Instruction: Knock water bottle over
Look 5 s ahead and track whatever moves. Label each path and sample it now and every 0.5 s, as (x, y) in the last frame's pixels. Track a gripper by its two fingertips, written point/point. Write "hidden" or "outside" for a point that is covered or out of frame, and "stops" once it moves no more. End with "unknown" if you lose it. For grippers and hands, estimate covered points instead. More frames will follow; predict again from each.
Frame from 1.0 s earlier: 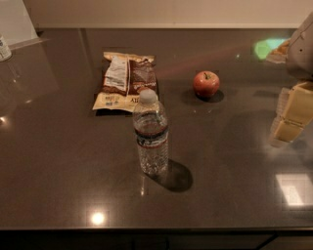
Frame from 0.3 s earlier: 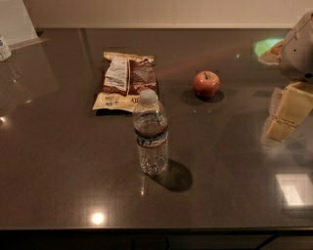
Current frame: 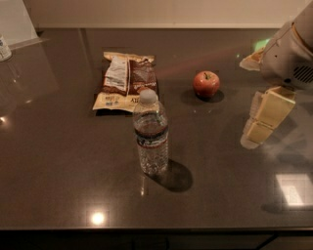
clear plastic water bottle: (151, 134) (151, 134) (151, 134) (151, 134) (151, 134) (151, 134) (154, 129) (163, 119) (180, 101) (198, 107) (207, 116)
robot gripper with yellow fingers: (246, 146)/(241, 65) (214, 149)/(211, 71) (189, 153)/(186, 77) (170, 157)/(166, 83) (159, 161)/(153, 85) (151, 163)/(147, 93) (144, 147)/(147, 101) (148, 128)/(153, 98) (165, 110)/(166, 83) (184, 119)/(182, 91) (194, 129)/(191, 102)

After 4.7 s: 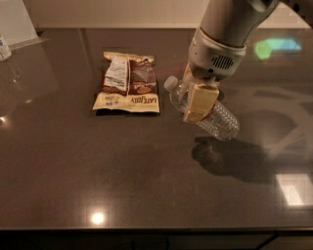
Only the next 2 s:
clear plastic water bottle: (203, 109) (208, 119) (213, 129) stops
robot gripper with yellow fingers: (190, 122)/(187, 94) (196, 133)/(192, 106) (202, 145)/(198, 119) (201, 150)/(197, 124) (199, 151)/(196, 125)

